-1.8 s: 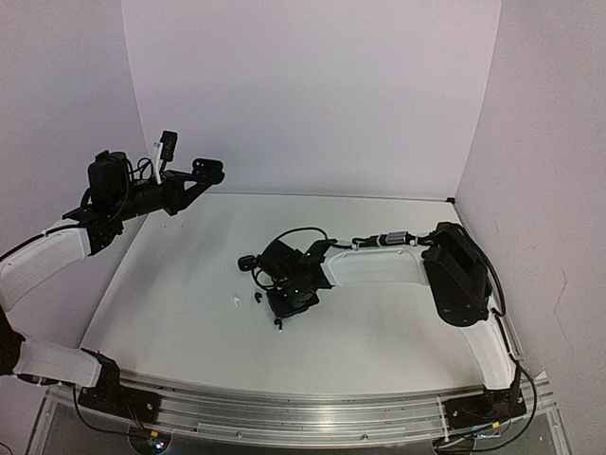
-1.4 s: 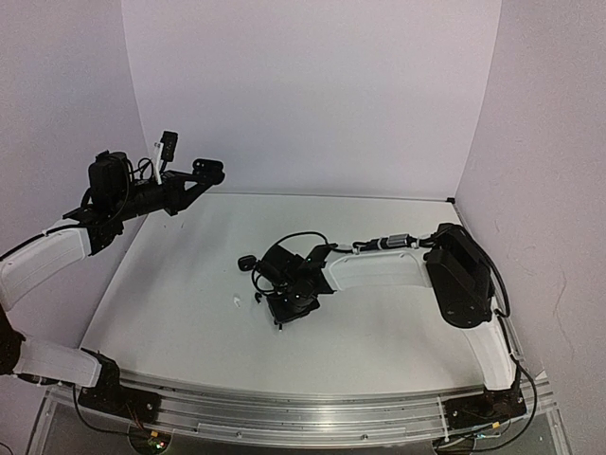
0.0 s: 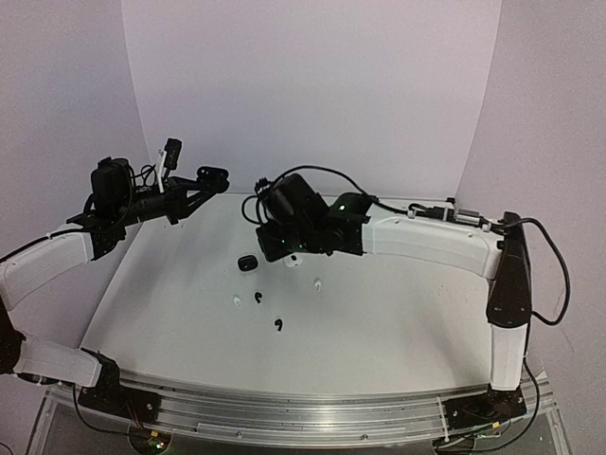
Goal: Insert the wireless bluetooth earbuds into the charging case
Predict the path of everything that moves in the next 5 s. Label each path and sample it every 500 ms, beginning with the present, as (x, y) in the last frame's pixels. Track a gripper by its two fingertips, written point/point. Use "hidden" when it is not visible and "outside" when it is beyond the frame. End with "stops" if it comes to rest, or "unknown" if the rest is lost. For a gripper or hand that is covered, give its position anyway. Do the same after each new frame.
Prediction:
black oval charging case: (213, 179) (216, 180) (218, 181) (218, 182) (218, 184) (218, 185) (219, 188) (220, 190) (220, 191) stops
robot's left gripper: (209, 188)/(213, 191) (218, 194)/(220, 200) (219, 195)/(220, 202) (219, 194)/(220, 201) (219, 192)/(220, 199) (219, 193)/(220, 199) (220, 194)/(221, 200) (221, 199)/(221, 205) stops
robot's right gripper: (268, 238)/(269, 238) (222, 160)/(222, 159) (211, 176)/(212, 176) (216, 178)/(216, 177) (217, 184)/(218, 183) (217, 185)/(218, 184) (216, 188)/(220, 184) (219, 190)/(219, 189) (218, 190)/(220, 189) (218, 192)/(223, 187) (217, 195)/(224, 189)

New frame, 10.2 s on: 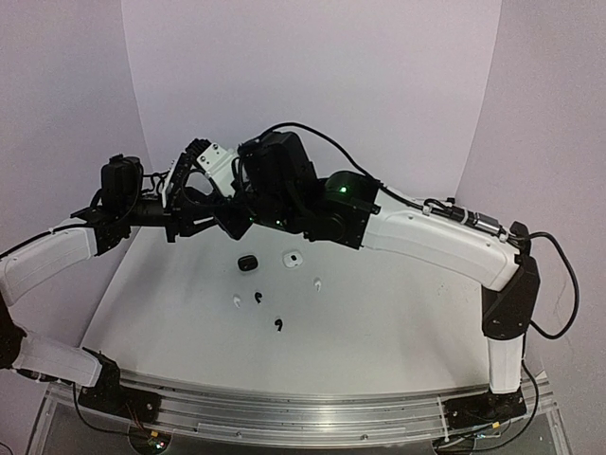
black oval charging case: (223, 205) (230, 212) (228, 204) (229, 199) (225, 176) (223, 170) (224, 170) (246, 178) (362, 203) (374, 244) (378, 247)
robot's left gripper: (226, 209)/(225, 216) (225, 215)/(224, 224) (222, 203)/(222, 213) (226, 203)/(226, 209) (226, 181)/(223, 184) (225, 176)/(222, 179) (224, 175)/(221, 178) (231, 184)/(228, 199) (222, 191)/(229, 214) (228, 201)/(236, 220) (231, 204)/(239, 223)
robot's right gripper: (208, 200)/(218, 189) (234, 157)/(245, 152) (232, 192)/(242, 188) (241, 174)/(268, 165) (236, 175)/(258, 167) (231, 174)/(241, 171) (230, 173)/(233, 172) (262, 181)/(266, 181) (368, 205)/(371, 206) (383, 243)/(385, 245) (383, 245)/(387, 248)

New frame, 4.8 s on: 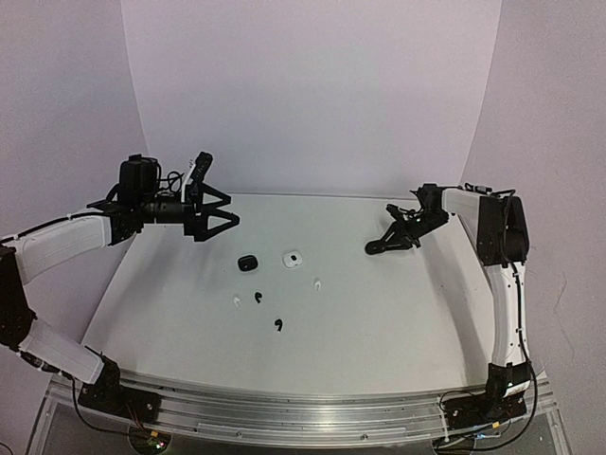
robot's left gripper: (229, 200)/(237, 220) (231, 203)/(240, 222) (231, 203)/(240, 222) (231, 203)/(240, 222) (231, 202)/(240, 222) (231, 202)/(240, 222) (231, 201)/(240, 222) (225, 205)/(237, 221) (220, 211)/(234, 226) stops
robot's right gripper: (381, 245)/(383, 247) (385, 246)/(391, 251) (387, 242)/(395, 248) (397, 249)/(403, 252) (386, 263)/(386, 263) (388, 256)/(388, 256) (387, 254)/(387, 254) (335, 226)/(356, 231) (284, 249)/(315, 246) (285, 264)/(312, 258) (285, 265)/(303, 261)

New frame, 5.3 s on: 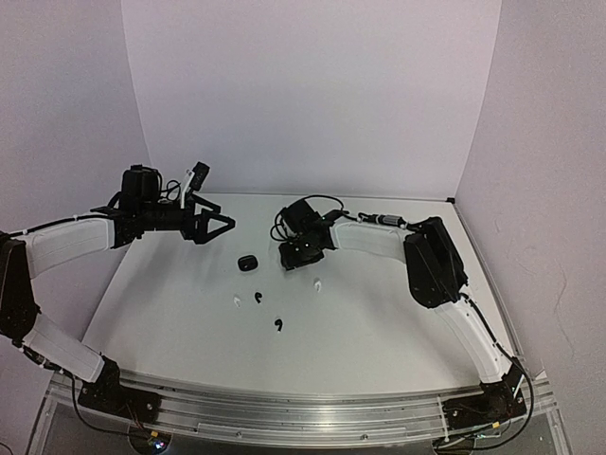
white charging case: hidden hidden hidden (258, 178) (255, 178) (255, 184) (247, 201) (247, 201) (246, 198) (247, 166) (243, 153)
robot's left gripper: (218, 210)/(232, 224) (218, 194)/(230, 200) (235, 161)/(241, 166) (248, 172)/(252, 176) (249, 174)/(251, 176) (245, 184)/(246, 189) (242, 199)/(240, 207) (242, 201)/(240, 208) (237, 189)/(227, 216) (235, 169)/(226, 188) (241, 161)/(234, 176)
robot's right gripper: (285, 264)/(299, 260) (269, 205)/(284, 198) (248, 182)/(265, 169) (245, 183)/(261, 170) (244, 184)/(260, 170) (247, 206)/(274, 176) (259, 203)/(271, 188) (248, 212)/(252, 205) (249, 206)/(251, 204) (251, 164)/(252, 161) (247, 162)/(248, 159)

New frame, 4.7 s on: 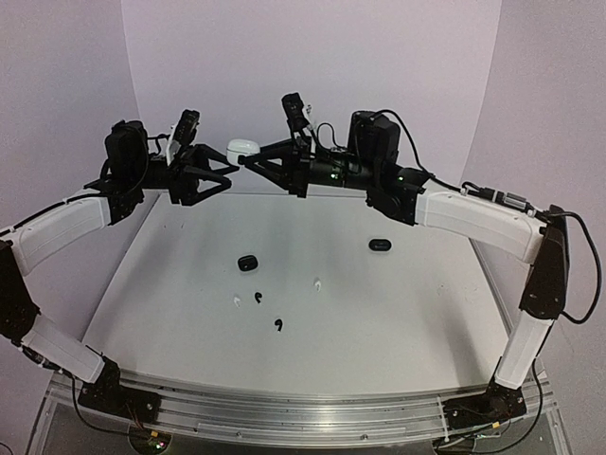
white charging case: (243, 153) (242, 153) (240, 154) (240, 159) (240, 172) (239, 178) (239, 181) (240, 185) (242, 188) stops
robot's left gripper: (238, 165)/(229, 183) (241, 160)/(235, 172) (242, 160)/(238, 168) (241, 164)/(238, 170) (242, 178)/(239, 185) (241, 185)/(239, 192) (239, 189)/(237, 196) (240, 189)/(237, 197) (241, 194)/(240, 201) stops
robot's right gripper: (248, 162)/(249, 159) (246, 162)/(248, 159) (243, 164)/(245, 161) (242, 168)/(244, 165) (241, 180)/(253, 164) (242, 182)/(254, 170) (241, 176)/(248, 170) (243, 173)/(247, 171) (245, 180)/(248, 181) (243, 182)/(248, 185) (241, 178)/(247, 182)

